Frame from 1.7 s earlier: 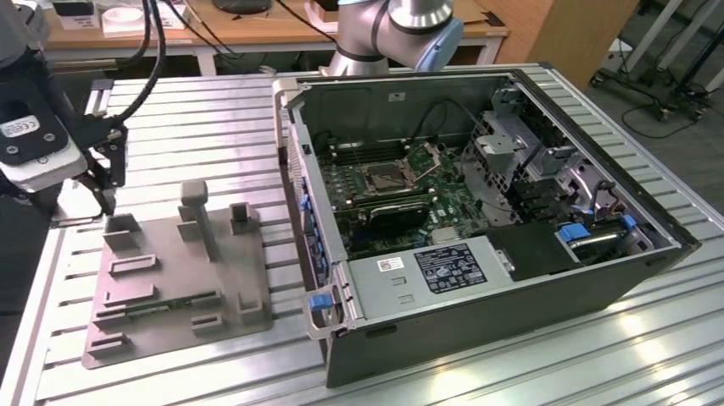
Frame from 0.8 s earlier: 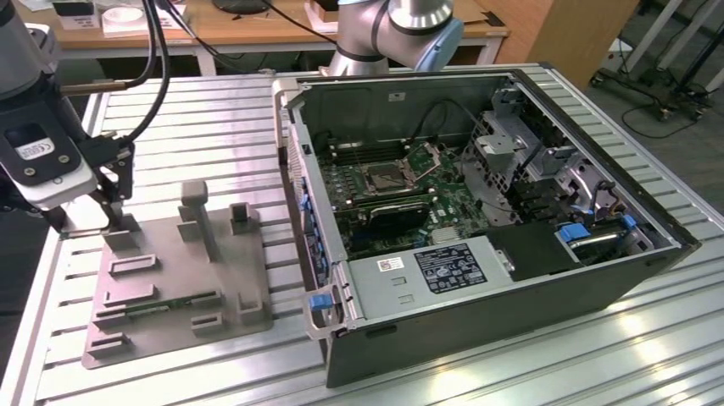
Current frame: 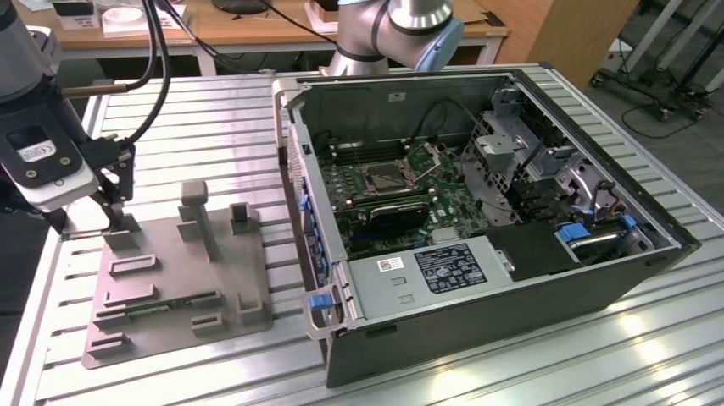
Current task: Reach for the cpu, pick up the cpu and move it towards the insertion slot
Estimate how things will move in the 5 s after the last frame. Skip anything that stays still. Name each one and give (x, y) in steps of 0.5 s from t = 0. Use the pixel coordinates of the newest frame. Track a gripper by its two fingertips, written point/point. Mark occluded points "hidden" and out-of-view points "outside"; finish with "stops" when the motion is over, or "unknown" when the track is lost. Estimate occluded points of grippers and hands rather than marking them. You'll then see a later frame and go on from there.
square silver CPU chip: (87, 217) (85, 215) (84, 213) (82, 212) (81, 210) (77, 204) (72, 197) (68, 190) (64, 183) (59, 175) (54, 169)
gripper: (117, 218)/(69, 223) (117, 219)/(70, 224) (117, 219)/(70, 224) (115, 216)/(67, 220) (113, 211)/(64, 216) (110, 206)/(60, 210) (106, 199)/(55, 203) (102, 192)/(51, 196) (99, 184)/(46, 188) (95, 176)/(41, 180) (91, 170)/(37, 174)

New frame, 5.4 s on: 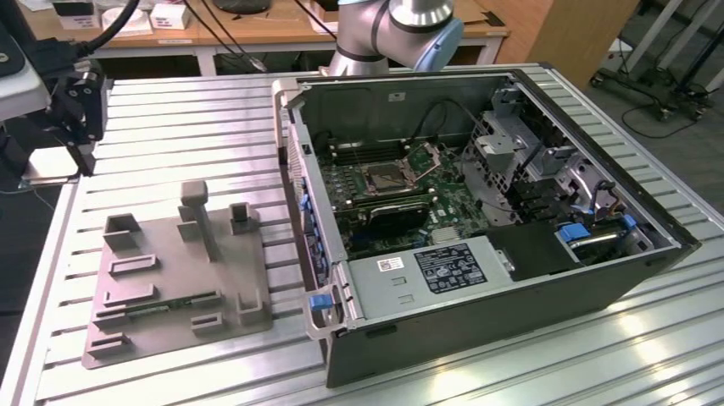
square silver CPU chip: (51, 165) (52, 165) (55, 164) (62, 164) (70, 163) (77, 162) (85, 161) (90, 161) (93, 160) stops
gripper: (89, 166)/(34, 170) (89, 166)/(34, 170) (91, 166)/(37, 169) (98, 165)/(44, 169) (106, 164)/(52, 168) (112, 164)/(58, 168) (119, 163)/(66, 167) (125, 163)/(73, 166) (129, 162)/(77, 166) stops

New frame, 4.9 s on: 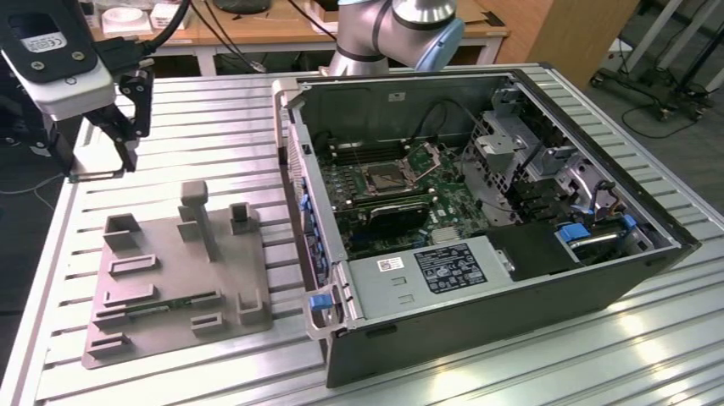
square silver CPU chip: (97, 160) (99, 160) (102, 159) (104, 159) (106, 159) (109, 158) (111, 158) (113, 158) stops
gripper: (132, 162)/(80, 166) (135, 162)/(83, 166) (137, 162)/(85, 165) (139, 162)/(87, 165) (141, 161)/(89, 165) (142, 161)/(91, 165) (146, 161)/(95, 165) stops

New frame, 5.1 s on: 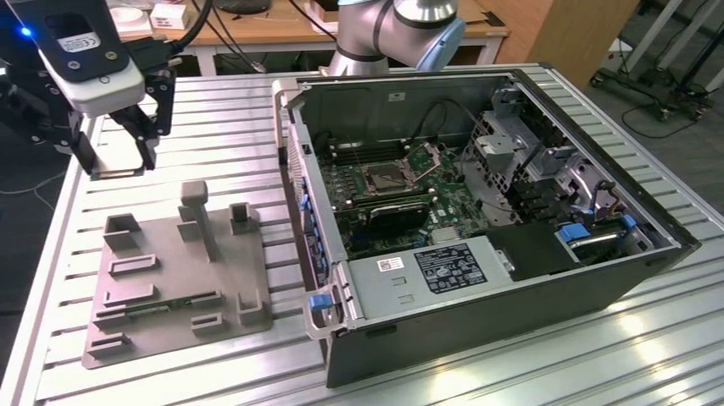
square silver CPU chip: (118, 158) (119, 158) (121, 157) (123, 157) (124, 157) (126, 157) (127, 157) (129, 157) stops
gripper: (151, 161)/(101, 164) (153, 160)/(102, 164) (155, 160)/(105, 164) (156, 160)/(106, 164) (158, 160)/(107, 163) (159, 160)/(109, 163) (161, 160)/(110, 163) (162, 160)/(112, 163) stops

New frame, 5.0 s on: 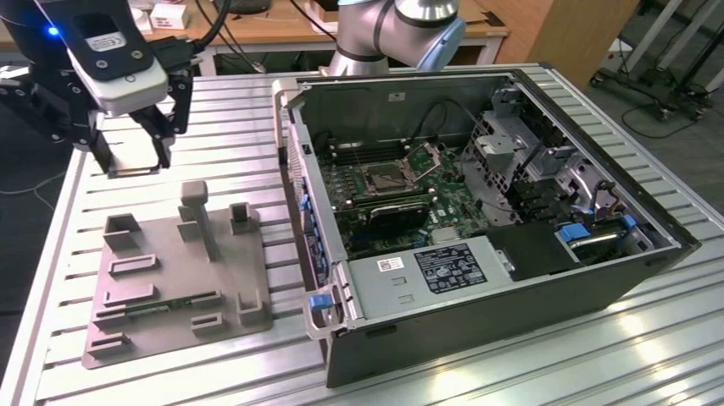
square silver CPU chip: (134, 156) (135, 156) (137, 156) (138, 156) (139, 155) (140, 155) (141, 155) (143, 155) (150, 154) (157, 154) (160, 153)
gripper: (167, 159)/(117, 163) (168, 159)/(119, 163) (169, 159)/(120, 162) (171, 159)/(121, 162) (172, 159)/(122, 162) (173, 159)/(124, 162) (174, 159)/(124, 162) (176, 158)/(126, 162) (182, 158)/(133, 161) (189, 157)/(140, 160) (192, 157)/(144, 160)

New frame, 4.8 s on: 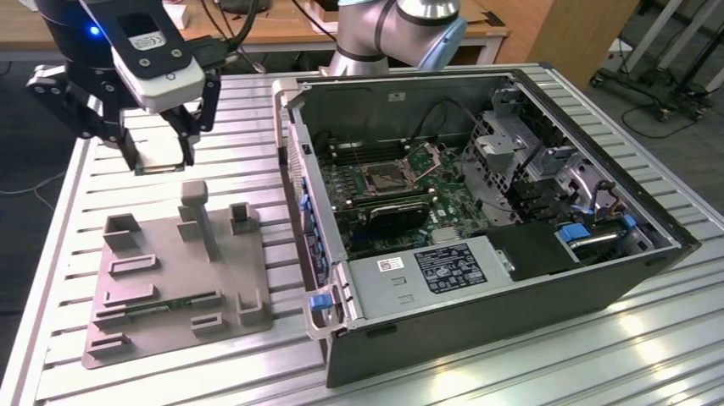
square silver CPU chip: (159, 153) (162, 153) (165, 153) (167, 152) (172, 152) (176, 152) (181, 151) (185, 151) (190, 151) (194, 151) (198, 150)
gripper: (191, 157)/(142, 160) (193, 157)/(145, 160) (195, 156)/(147, 160) (198, 156)/(150, 160) (201, 156)/(153, 159) (208, 155)/(161, 159) (212, 155)/(165, 158) (216, 155)/(169, 158) (220, 154)/(173, 157) (223, 154)/(177, 157) (228, 154)/(182, 157)

